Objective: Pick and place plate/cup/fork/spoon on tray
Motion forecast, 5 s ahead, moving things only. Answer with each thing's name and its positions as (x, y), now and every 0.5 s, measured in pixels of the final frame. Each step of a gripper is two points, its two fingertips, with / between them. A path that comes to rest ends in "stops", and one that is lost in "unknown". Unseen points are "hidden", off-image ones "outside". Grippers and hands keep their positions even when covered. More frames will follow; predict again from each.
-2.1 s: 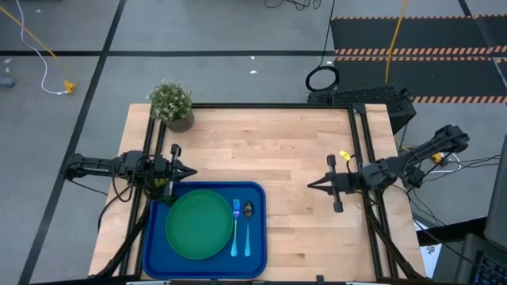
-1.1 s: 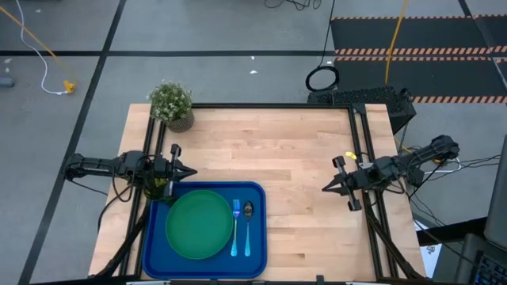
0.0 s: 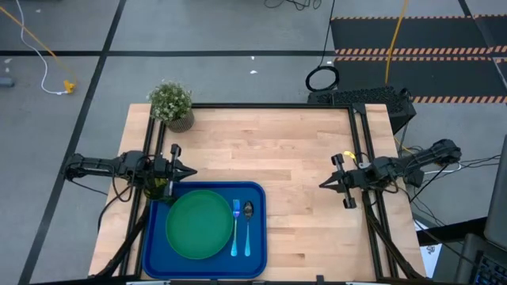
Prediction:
right gripper: (318, 185)/(318, 187) (320, 178)/(320, 180) (318, 171)/(318, 173) (318, 168)/(318, 170) (317, 165)/(317, 167) (317, 163)/(317, 165) (317, 166)/(317, 168) stops

